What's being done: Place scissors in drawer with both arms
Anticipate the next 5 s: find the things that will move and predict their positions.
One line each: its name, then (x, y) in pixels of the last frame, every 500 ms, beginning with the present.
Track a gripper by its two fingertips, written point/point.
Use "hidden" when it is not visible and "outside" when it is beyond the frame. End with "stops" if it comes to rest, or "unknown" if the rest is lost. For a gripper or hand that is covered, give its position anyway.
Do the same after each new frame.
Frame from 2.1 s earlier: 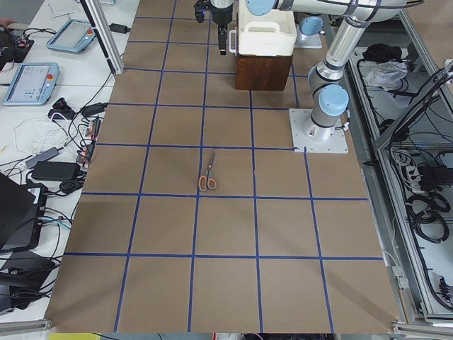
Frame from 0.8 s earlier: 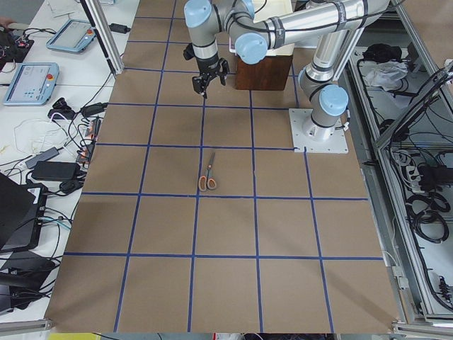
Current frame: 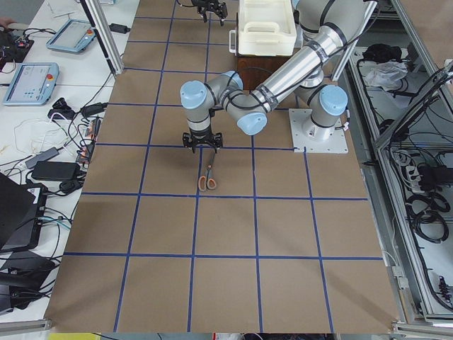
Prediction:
orange-handled scissors: (208, 175) (208, 175) (208, 175) (208, 175) (208, 175) (207, 176) (207, 177) (204, 175) (199, 171) (197, 167) (198, 162)
wooden drawer with white handle: (252, 47) (252, 47) (252, 47) (252, 47) (252, 47) (251, 47) (251, 47) (249, 47) (245, 46) (242, 46) (238, 46)
robot's left gripper: (196, 150)/(216, 150) (195, 167)/(214, 167) (200, 171)/(219, 171) (202, 172)/(221, 172) (201, 174)/(219, 174) (204, 175)/(214, 176) (204, 175)/(211, 175) (199, 173)/(206, 174) (195, 169)/(202, 170) (195, 165)/(202, 166) (196, 159)/(203, 161)
robot's right gripper: (222, 27)/(207, 23) (226, 35)/(210, 38) (225, 39)/(210, 44) (230, 39)/(215, 46) (232, 41)/(217, 47) (233, 43)/(218, 49) (231, 46)/(219, 51) (229, 47)/(220, 50) (224, 45)/(216, 47) (220, 46)/(212, 48) (215, 47)/(207, 49)

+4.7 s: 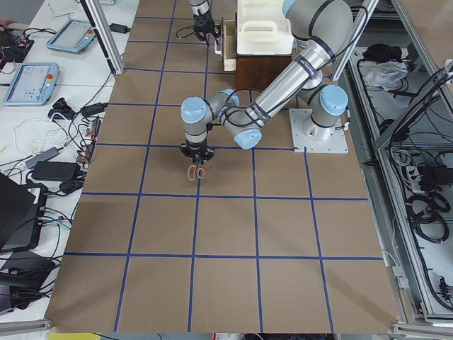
orange-handled scissors: (197, 164) (198, 160) (198, 153) (198, 145) (198, 137) (198, 130) (199, 114) (200, 95) (203, 77) (208, 65) (214, 53)
wooden drawer with white handle: (240, 46) (236, 47) (232, 47) (227, 47) (223, 48) (219, 48) stops
robot's left gripper: (195, 163)/(202, 164) (196, 158)/(203, 159) (196, 152)/(203, 153) (195, 140)/(202, 141) (195, 130)/(203, 132) (197, 126)/(204, 127) (197, 111)/(205, 112) (198, 98)/(205, 100) (199, 76)/(207, 77) (205, 57)/(212, 57) (209, 45)/(216, 44)
robot's right gripper: (218, 46)/(210, 48) (213, 47)/(205, 49) (210, 48)/(202, 50) (206, 49)/(198, 50) (201, 48)/(193, 49) (196, 49)/(188, 50) (194, 49)/(186, 50) (193, 34)/(180, 33) (205, 6)/(190, 0) outside outside

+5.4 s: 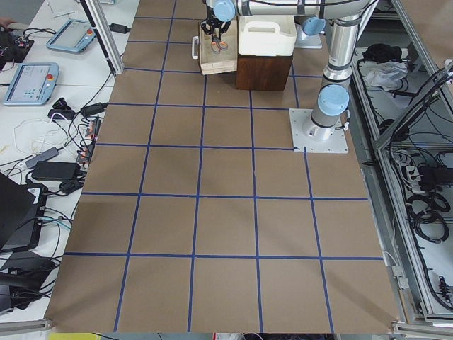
orange-handled scissors: (218, 42) (220, 44) (222, 46) (222, 51) stops
robot's left gripper: (213, 42)/(219, 41) (215, 43)/(221, 42) (217, 46)/(223, 45) (217, 47)/(225, 46) (211, 42)/(228, 41) (208, 42)/(225, 37) (207, 45)/(220, 34) (216, 45)/(221, 31) (220, 51)/(222, 38) stops

